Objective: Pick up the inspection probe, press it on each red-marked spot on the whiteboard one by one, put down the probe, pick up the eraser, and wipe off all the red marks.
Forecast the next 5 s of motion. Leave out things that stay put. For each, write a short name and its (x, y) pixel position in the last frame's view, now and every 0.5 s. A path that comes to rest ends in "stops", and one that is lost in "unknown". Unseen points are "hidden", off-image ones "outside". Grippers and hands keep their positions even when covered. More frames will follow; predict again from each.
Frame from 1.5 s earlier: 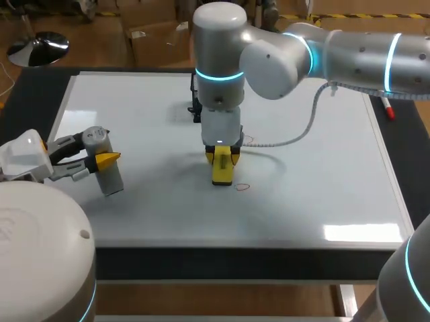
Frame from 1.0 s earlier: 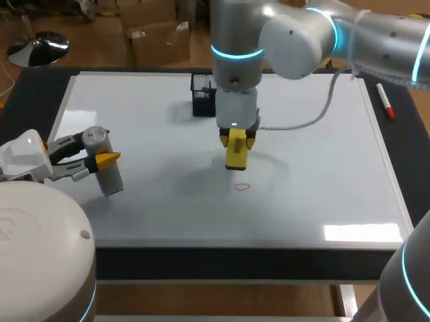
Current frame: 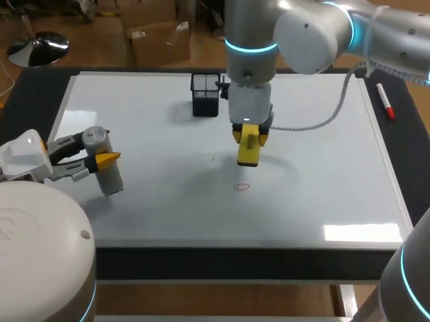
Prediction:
grey inspection probe: (103, 162) (103, 162) (103, 162) (103, 162) (106, 161) (134, 154) (178, 142) (213, 129) (239, 117) (246, 115) (248, 114)
yellow whiteboard eraser: (249, 144) (288, 141) (327, 138) (340, 139) stops
robot's left gripper: (106, 142) (106, 142) (106, 142) (106, 142) (106, 142) (138, 138) (186, 128) (224, 110) (251, 101) (255, 99) (257, 99)
robot's right gripper: (251, 141) (297, 128) (336, 132) (347, 137) stops

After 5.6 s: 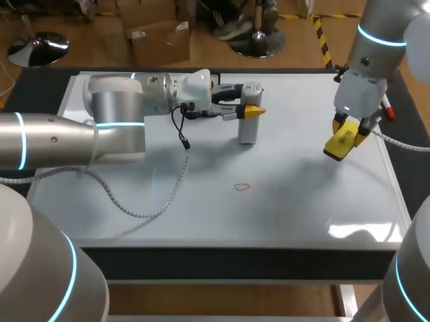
grey inspection probe: (250, 113) (248, 114) (247, 110) (244, 100) (242, 96) (241, 92) (247, 65) (251, 47) (250, 40) stops
yellow whiteboard eraser: (341, 140) (341, 140) (341, 140) (341, 140) (341, 140) (341, 140) (341, 140) (341, 140) (341, 140) (341, 140) (333, 138)
robot's left gripper: (258, 98) (257, 100) (256, 96) (253, 80) (252, 74) (252, 74) (258, 47) (261, 27) (260, 20) stops

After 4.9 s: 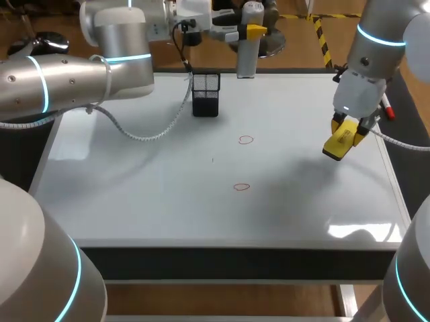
yellow whiteboard eraser: (340, 140) (303, 134) (267, 129) (246, 132) (237, 134) (233, 138) (239, 140) (250, 140) (267, 136) (287, 134) (324, 138)
robot's right gripper: (346, 137) (307, 123) (269, 123) (249, 128) (238, 130) (233, 133) (239, 137) (251, 137) (263, 136) (290, 130) (328, 134)

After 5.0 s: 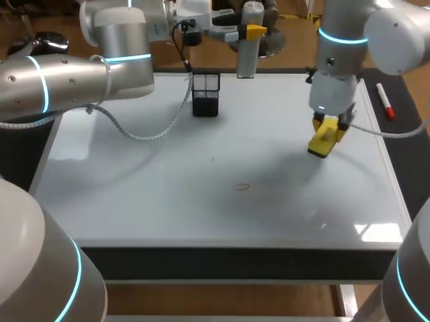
grey inspection probe: (249, 40) (249, 40) (249, 40) (248, 45) (243, 67) (238, 89) (237, 115) (243, 135) (246, 147) (247, 152) (247, 154)
yellow whiteboard eraser: (324, 138) (351, 143) (353, 144) stops
robot's left gripper: (259, 20) (259, 20) (259, 20) (259, 20) (252, 28) (248, 58) (247, 99) (254, 118) (257, 129) (259, 133) (258, 137)
robot's right gripper: (328, 134) (356, 140) (360, 142) stops

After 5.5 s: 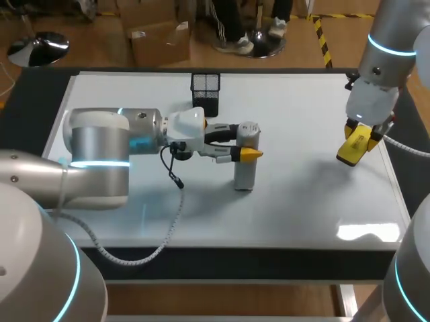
grey inspection probe: (247, 156) (246, 158) (245, 153) (221, 141) (197, 129) (186, 119) (175, 109) (165, 99) (159, 92) (153, 90) (153, 89)
robot's left gripper: (255, 141) (255, 143) (254, 138) (237, 126) (203, 112) (180, 108) (173, 95) (170, 81) (163, 75) (158, 75) (157, 74)

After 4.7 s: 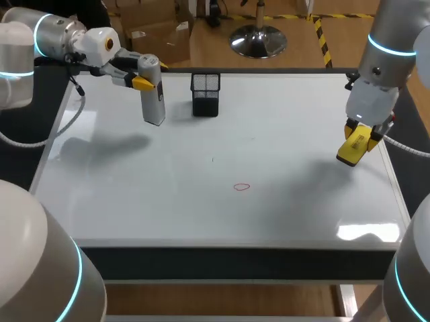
yellow whiteboard eraser: (355, 145) (347, 150) (314, 164) (271, 175) (245, 183) (232, 188) (241, 188) (249, 188) (257, 184) (263, 177) (269, 170)
robot's right gripper: (360, 142) (360, 142) (317, 163) (267, 169) (234, 180) (229, 181) (235, 183) (249, 182) (262, 183) (268, 167) (271, 164)

